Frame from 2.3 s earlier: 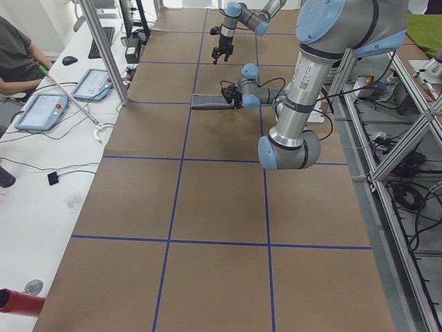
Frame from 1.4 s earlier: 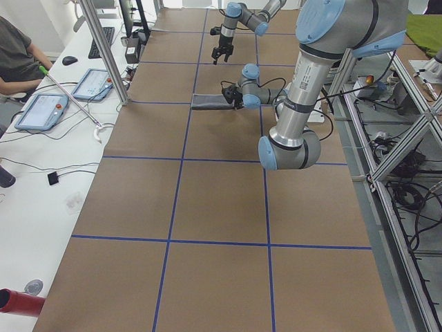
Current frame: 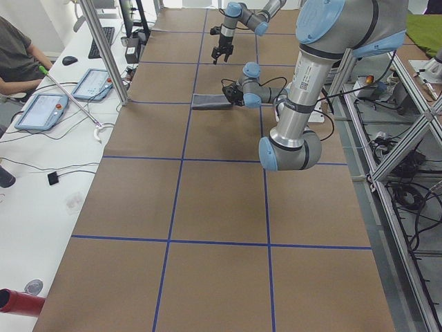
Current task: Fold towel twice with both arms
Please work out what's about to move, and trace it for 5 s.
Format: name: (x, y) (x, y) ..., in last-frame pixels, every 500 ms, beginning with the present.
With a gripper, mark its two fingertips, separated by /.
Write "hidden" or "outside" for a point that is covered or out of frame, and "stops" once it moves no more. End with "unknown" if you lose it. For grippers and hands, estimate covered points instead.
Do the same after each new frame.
robot's left gripper: (233, 104)/(232, 104) (236, 107)/(236, 106) (236, 103)/(236, 103) (218, 97)/(218, 97) (202, 95)/(202, 95) (196, 96)/(196, 95) (195, 100)/(192, 96) (194, 103)/(186, 90) (196, 101)/(188, 88) (202, 106)/(195, 94) (204, 110)/(197, 98)

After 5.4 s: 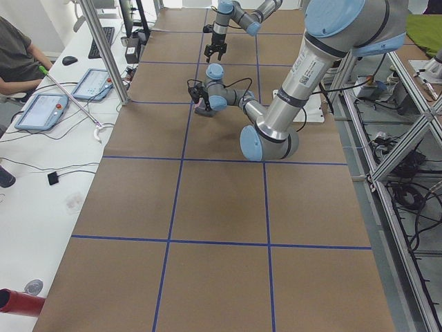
robot's left gripper: (206, 110)/(199, 97) (206, 106)/(199, 93) (202, 108)/(195, 95) (197, 109)/(190, 96) (194, 109)/(187, 97) (191, 110)/(184, 97) (184, 106)/(177, 93) (181, 127)/(175, 111) (178, 171)/(180, 153) (178, 213)/(185, 194) (187, 224)/(192, 201)
robot's right gripper: (209, 65)/(219, 62) (209, 65)/(219, 62) (209, 64)/(219, 62) (209, 65)/(219, 62) (209, 65)/(219, 63) (209, 66)/(219, 64) (207, 63)/(217, 61) (202, 53)/(211, 50) (202, 40)/(208, 35) (210, 26)/(211, 20) (215, 19)/(215, 14)

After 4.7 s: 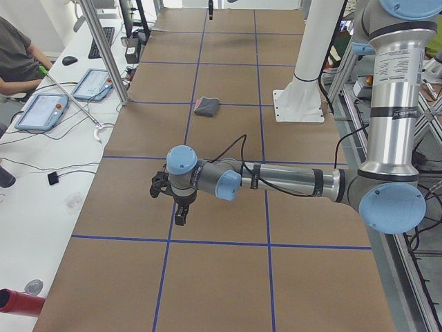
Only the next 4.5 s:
robot's left gripper: (183, 222)/(190, 200) (190, 225)/(195, 202) (190, 226)/(195, 203) (190, 227)/(195, 203) (190, 227)/(195, 204) (191, 229)/(196, 205) (192, 229)/(196, 206) (192, 230)/(196, 207) (191, 238)/(195, 215) (189, 235)/(193, 212)
robot's right gripper: (213, 22)/(213, 17) (215, 18)/(215, 13) (215, 17)/(215, 12) (214, 14)/(215, 9) (216, 12)/(217, 7) (219, 12)/(220, 7) (220, 13)/(221, 8) (218, 14)/(220, 9) stops

